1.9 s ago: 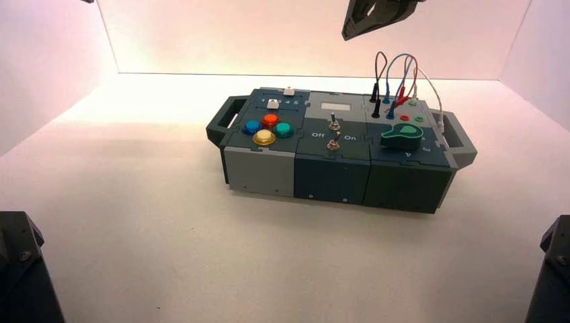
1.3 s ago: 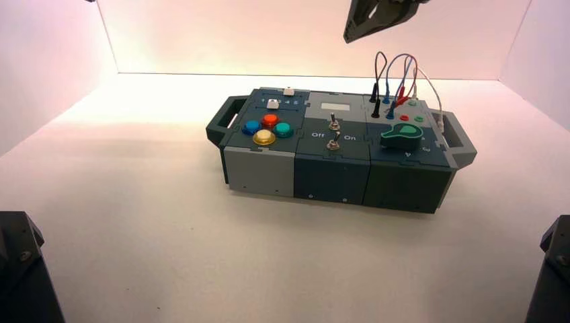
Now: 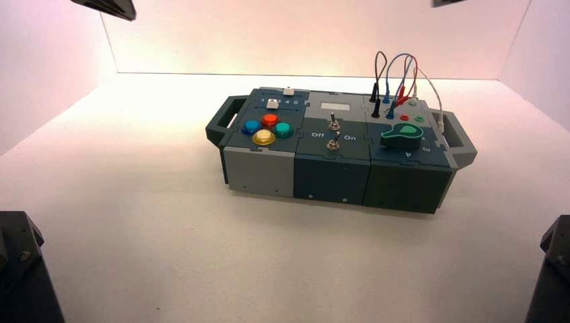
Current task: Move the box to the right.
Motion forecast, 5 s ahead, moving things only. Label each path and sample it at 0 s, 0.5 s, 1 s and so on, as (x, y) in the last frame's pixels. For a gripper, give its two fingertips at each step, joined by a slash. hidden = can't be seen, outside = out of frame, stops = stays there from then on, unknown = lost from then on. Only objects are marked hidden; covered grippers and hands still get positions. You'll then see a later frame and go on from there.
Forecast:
robot's left gripper: (124, 17)/(124, 17) (151, 36)/(151, 36) (176, 53)/(176, 53) (198, 87)/(198, 87) (203, 102)/(203, 102) (205, 103)/(205, 103) (208, 109)/(208, 109) (207, 109)/(207, 109) (206, 110)/(206, 110) (201, 109)/(202, 109) (211, 115)/(212, 115)
robot's right gripper: (447, 0)/(447, 0) (464, 18)/(464, 18) (469, 63)/(469, 63) (460, 93)/(460, 93) (449, 120)/(449, 120) (470, 142)/(470, 141) (477, 165)/(477, 164) (479, 146)/(480, 146) (467, 131)/(467, 131) (454, 133)/(455, 133) (451, 135)/(451, 135)

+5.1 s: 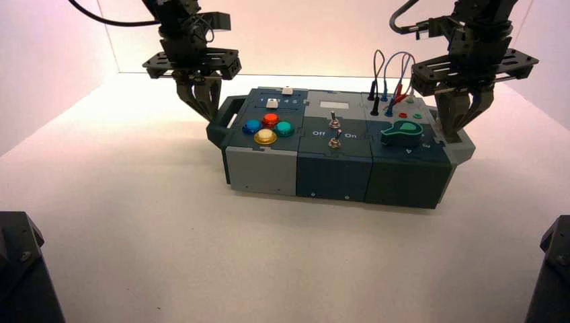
grey control box with buttons and wires: (338, 145) (347, 145) (371, 149) (378, 150) (381, 150) (381, 150) (381, 150) (379, 148) (370, 143) (364, 140) (365, 140)
robot's left gripper: (214, 121)/(215, 121) (220, 132)/(220, 132) (235, 142)/(236, 142) (241, 143)/(241, 143) (247, 133)/(247, 133) (239, 128)/(240, 128) (234, 125)/(234, 125) (232, 115)/(233, 115) (231, 110)/(231, 110) (235, 122)/(235, 122) (221, 139)/(221, 139)
robot's right gripper: (450, 134)/(451, 134) (451, 129)/(451, 129) (468, 127)/(469, 127) (497, 117)/(497, 117) (519, 147)/(519, 147) (537, 149)/(537, 149) (529, 171)/(529, 171) (514, 160)/(514, 160) (491, 146)/(492, 146) (482, 137)/(483, 137) (483, 135)/(483, 135)

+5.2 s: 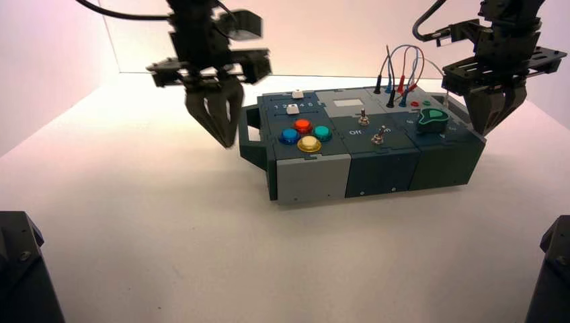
grey control box with buttons and wires: (365, 140) (365, 140) (368, 134) (368, 134) (368, 134) (374, 134) (391, 134) (413, 134) (421, 134) stops
robot's left gripper: (234, 153)/(234, 153) (246, 163)/(246, 163) (261, 147)/(261, 147) (240, 126)/(240, 126) (233, 126)/(233, 126) (247, 125)/(247, 125) (265, 124)/(265, 124) (285, 123)/(285, 123) (293, 122)/(293, 122) (275, 87)/(275, 87) (224, 39)/(224, 39)
robot's right gripper: (483, 135)/(483, 135) (484, 122)/(484, 122) (484, 122)/(484, 122) (491, 118)/(491, 117) (498, 100)/(498, 100) (496, 97)/(497, 97) (503, 85)/(504, 85) (508, 83)/(509, 83) (513, 81)/(514, 81) (514, 69)/(515, 69) (508, 71)/(508, 71)

